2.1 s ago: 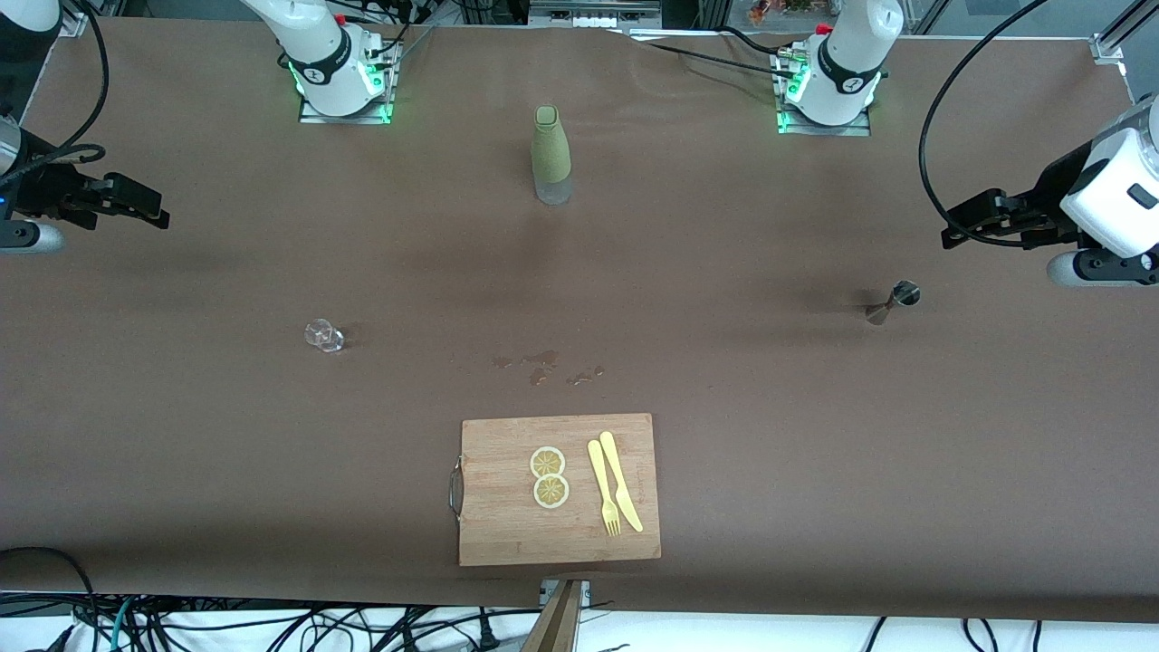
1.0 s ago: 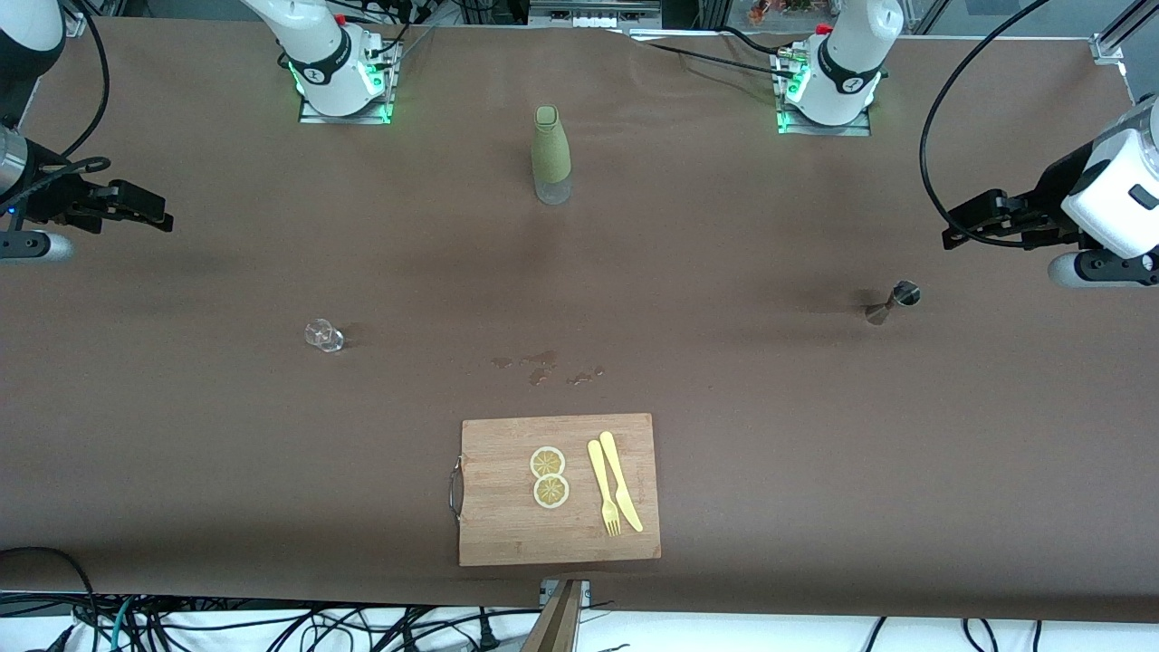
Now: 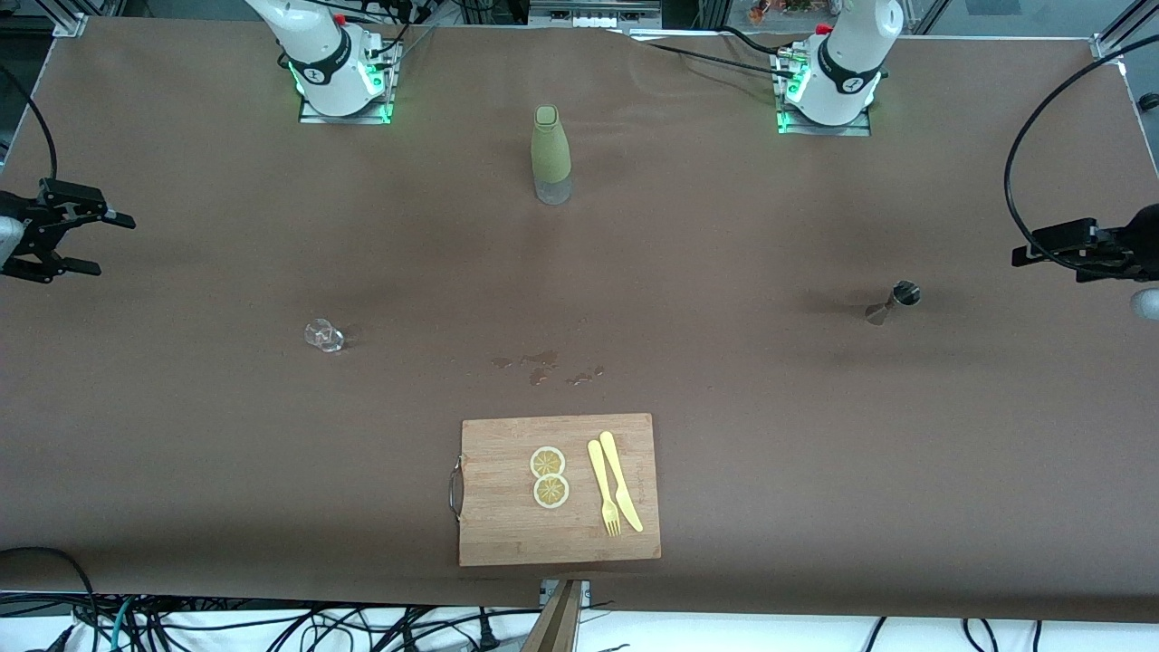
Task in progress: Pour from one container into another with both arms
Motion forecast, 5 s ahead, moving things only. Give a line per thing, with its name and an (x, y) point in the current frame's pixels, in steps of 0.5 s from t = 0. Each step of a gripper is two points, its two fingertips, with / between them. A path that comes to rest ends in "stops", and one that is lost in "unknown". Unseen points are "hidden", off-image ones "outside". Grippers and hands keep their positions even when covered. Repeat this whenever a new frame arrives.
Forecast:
small clear glass: (324, 335) (324, 335) (324, 335) (324, 335) (325, 337) (326, 340) (325, 340) (324, 340) (335, 335) (369, 335) (420, 343)
metal jigger: (893, 302) (893, 302) (893, 302) (893, 302) (893, 302) (893, 302) (893, 302) (893, 302) (893, 300) (890, 304) (816, 328)
robot's left gripper: (1014, 259)/(1073, 274) (1037, 256)/(1055, 304) (997, 265)/(988, 319) (959, 281)/(953, 332) (914, 279)/(911, 325) (901, 275)/(899, 319) (891, 275)/(891, 319) (886, 278)/(886, 318) (880, 294)/(881, 306) (882, 301)/(882, 310) (824, 325)/(824, 336)
robot's right gripper: (100, 268)/(132, 226) (146, 305)/(160, 255) (214, 338)/(222, 288) (274, 359)/(284, 312) (311, 373)/(324, 328) (330, 374)/(343, 330) (333, 371)/(346, 328) (349, 358)/(354, 340) (361, 347)/(363, 341) (402, 336)/(402, 329) (446, 345)/(444, 338)

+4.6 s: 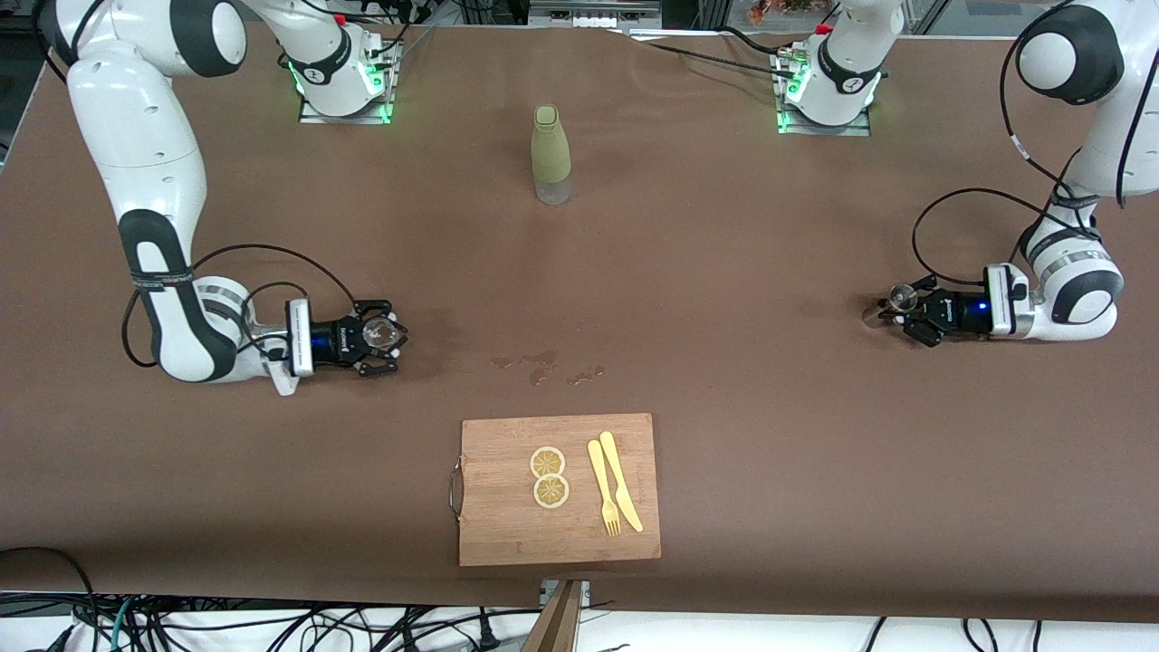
small clear glass: (380, 335) (433, 345) (491, 322) (549, 296) (552, 293) (554, 290) (556, 287) (562, 288) (572, 290) stops
metal jigger: (889, 306) (792, 335) (708, 331) (624, 324) (606, 322) (590, 321) stops
robot's left gripper: (878, 305)/(879, 315) (787, 333)/(786, 343) (660, 327)/(659, 338) (618, 319)/(616, 330) (597, 316)/(595, 326) (587, 315)/(586, 326) stops
robot's right gripper: (415, 336)/(415, 329) (462, 347)/(461, 340) (540, 317)/(538, 310) (567, 291)/(565, 284) (567, 286)/(566, 279) (566, 285)/(565, 278) (565, 282)/(565, 275) (569, 280)/(568, 272) (569, 279)/(570, 272) (576, 273)/(577, 266) (566, 289)/(567, 282)

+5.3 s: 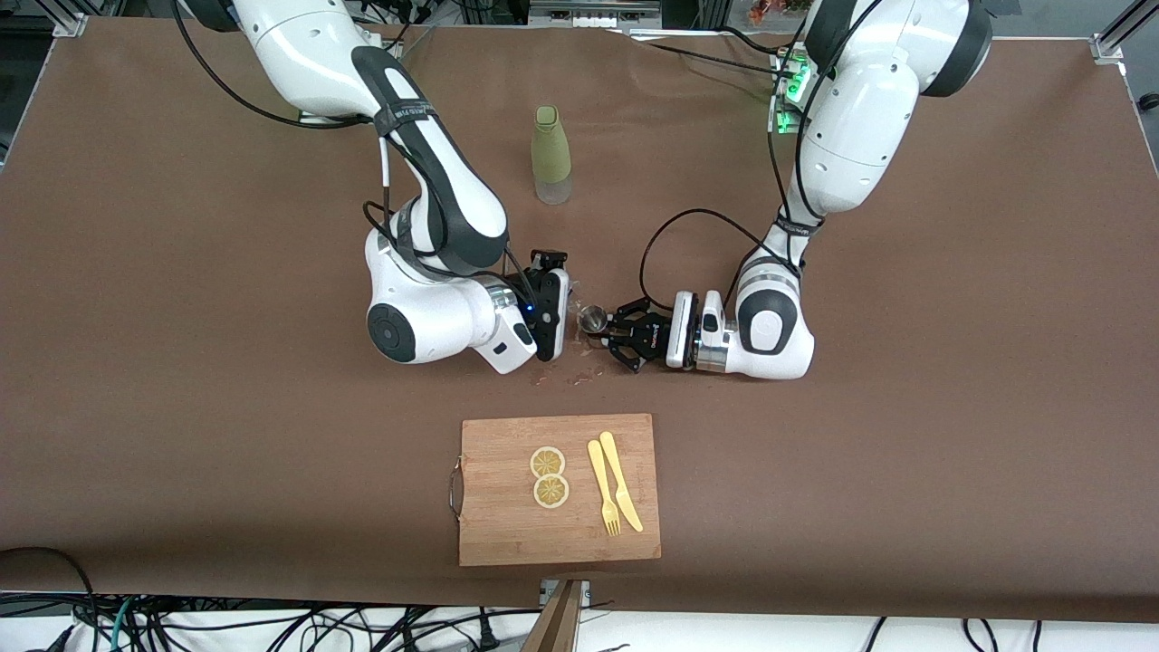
small clear glass: (563, 297) (568, 298) (572, 300) (577, 301) (580, 301) (581, 301) (573, 300) (557, 298) (471, 318) (367, 335) (299, 336)
metal jigger: (592, 324) (592, 324) (592, 324) (592, 324) (592, 324) (592, 324) (592, 325) (597, 332) (651, 351) (750, 358) (859, 348)
robot's left gripper: (589, 324)/(588, 334) (590, 324)/(588, 334) (589, 324)/(588, 334) (588, 323)/(586, 333) (588, 323)/(586, 333) (588, 323)/(586, 333) (588, 324)/(586, 334) (593, 330)/(591, 341) (638, 349)/(637, 361) (735, 356)/(735, 368) (850, 345)/(851, 357)
robot's right gripper: (567, 291)/(568, 283) (569, 289)/(570, 282) (573, 286)/(574, 279) (577, 283)/(578, 275) (581, 279)/(582, 272) (581, 280)/(583, 273) (578, 288)/(579, 281) (574, 299)/(574, 291) (500, 312)/(498, 304) (395, 334)/(393, 327) (329, 338)/(327, 331)

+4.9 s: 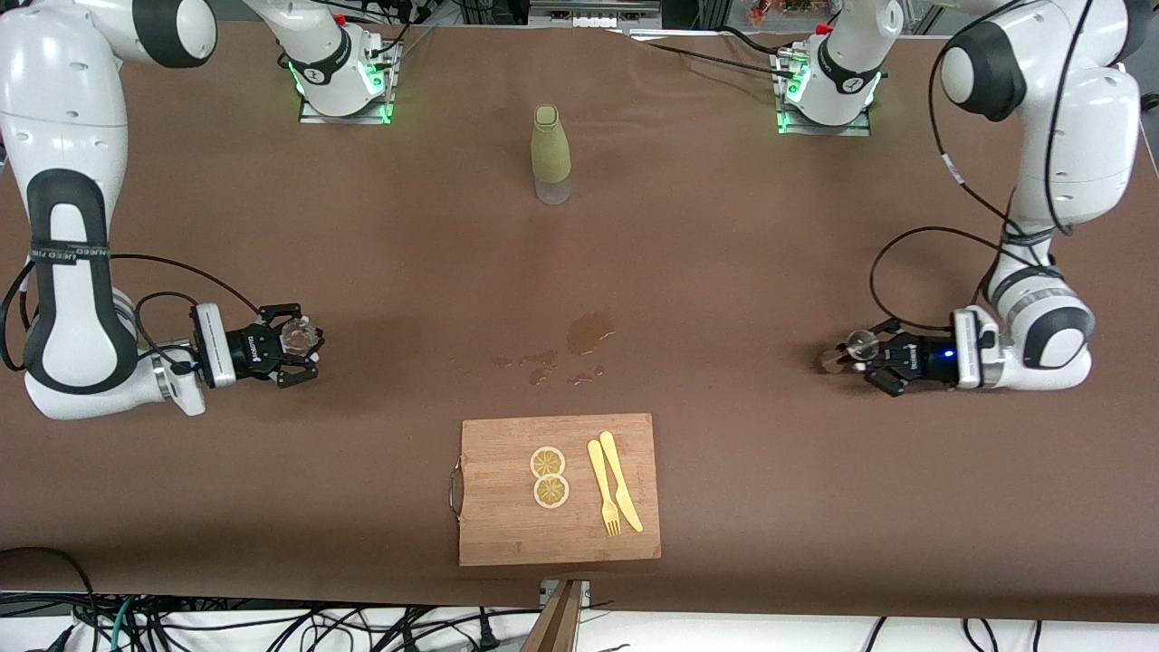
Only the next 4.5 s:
metal jigger: (849, 351) (912, 330) (925, 320) (921, 316) stops
robot's left gripper: (838, 349)/(839, 360) (899, 330)/(901, 340) (913, 320)/(915, 330) (915, 316)/(917, 326) (903, 313)/(905, 323) (927, 313)/(930, 351) (992, 303)/(993, 351) (984, 286)/(1010, 320) (936, 266)/(992, 298) (967, 263)/(1041, 276)
robot's right gripper: (333, 338)/(331, 331) (323, 331)/(322, 325) (334, 320)/(332, 311) (326, 337)/(317, 299) (294, 338)/(283, 293) (234, 328)/(221, 278) (177, 311)/(170, 258) (112, 278)/(131, 227) (90, 226)/(146, 201) (90, 232)/(160, 231)

